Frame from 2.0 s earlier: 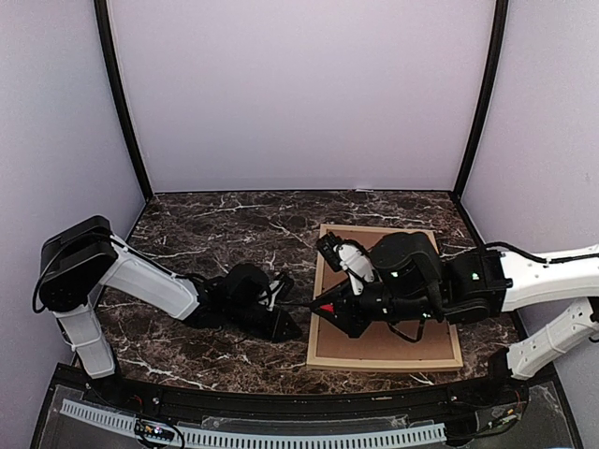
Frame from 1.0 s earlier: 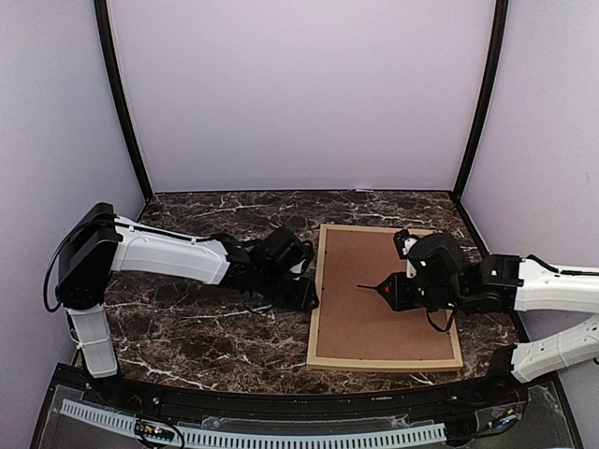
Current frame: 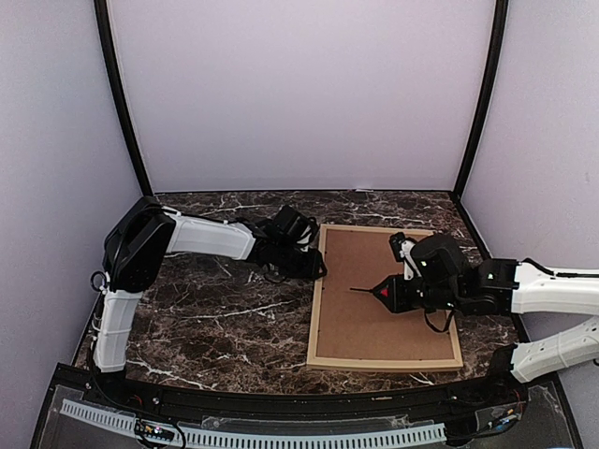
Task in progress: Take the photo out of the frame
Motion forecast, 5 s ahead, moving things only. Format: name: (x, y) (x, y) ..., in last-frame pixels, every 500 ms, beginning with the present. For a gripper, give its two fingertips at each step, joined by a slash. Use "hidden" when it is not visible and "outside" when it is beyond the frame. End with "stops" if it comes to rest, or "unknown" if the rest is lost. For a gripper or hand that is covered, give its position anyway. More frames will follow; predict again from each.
wooden picture frame: (381, 298) (364, 304) (343, 311) (329, 315) stops
red-handled screwdriver: (378, 292) (371, 294) (353, 292) (328, 291) (312, 297) (302, 302) (297, 305) (295, 307) stops
robot's left gripper: (313, 273)/(325, 273) (303, 273)/(311, 273) (267, 290)/(275, 288) (245, 302)/(263, 297) (237, 286)/(255, 285) (231, 313)/(247, 315) (242, 316)/(253, 316) (247, 317)/(257, 317) (251, 316)/(258, 316) stops
robot's right gripper: (375, 290)/(382, 289) (372, 293)/(378, 292) (349, 290)/(356, 289) (321, 295)/(328, 294) (306, 296)/(313, 295) (297, 303)/(303, 301) (293, 308)/(299, 306) (290, 309)/(296, 307) stops

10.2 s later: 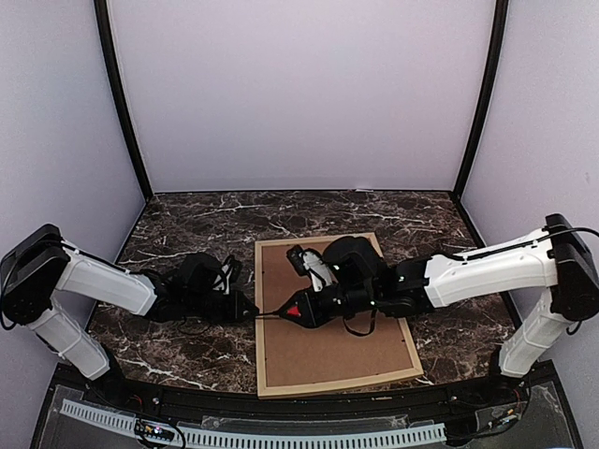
red-handled screwdriver: (286, 311) (312, 304) (304, 286) (295, 271) (291, 270) (287, 269) (286, 269) (285, 268) (290, 270) (296, 272) (307, 273)
robot's left gripper: (255, 313)/(258, 313) (247, 312)/(254, 312) (243, 289)/(254, 288) (243, 277)/(253, 275) (248, 276)/(256, 274) (250, 275)/(256, 273) (253, 274)/(259, 272) (255, 273)/(259, 272) (255, 274)/(259, 272) (250, 287)/(263, 284) (256, 291)/(270, 290)
robot's right gripper: (281, 312)/(287, 310) (308, 304)/(314, 302) (308, 281)/(314, 279) (293, 271)/(299, 270) (289, 269)/(295, 268) (286, 269)/(292, 268) (284, 270)/(290, 269) (283, 270)/(289, 269) (286, 270)/(292, 269) (294, 272)/(300, 271) (305, 274)/(312, 272)

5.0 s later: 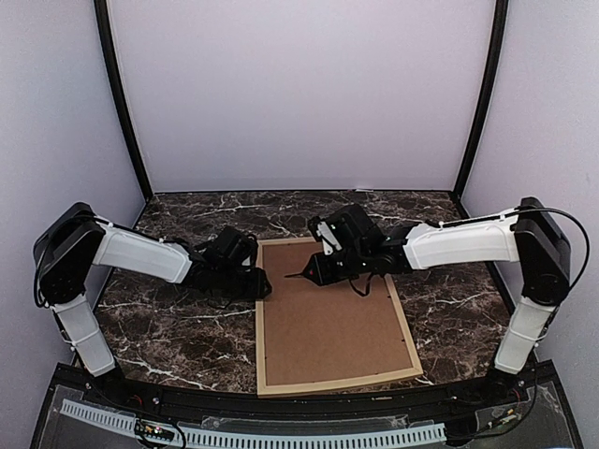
wooden picture frame: (329, 314) (329, 317) (330, 327) stops
red-handled screwdriver: (307, 273) (314, 274) (318, 277) (311, 284) (295, 283) (288, 283) stops
robot's left gripper: (256, 291)/(270, 290) (257, 292)/(265, 292) (255, 308)/(263, 308) (245, 308)/(264, 311) (236, 287)/(251, 288) (245, 283)/(254, 282) (247, 286)/(256, 285) (250, 287)/(257, 287) stops
robot's right gripper: (305, 274)/(312, 272) (313, 275)/(319, 273) (315, 278)/(322, 277) (310, 283)/(316, 282) (294, 284)/(300, 283) (285, 285)/(292, 283) (283, 284)/(290, 283) stops

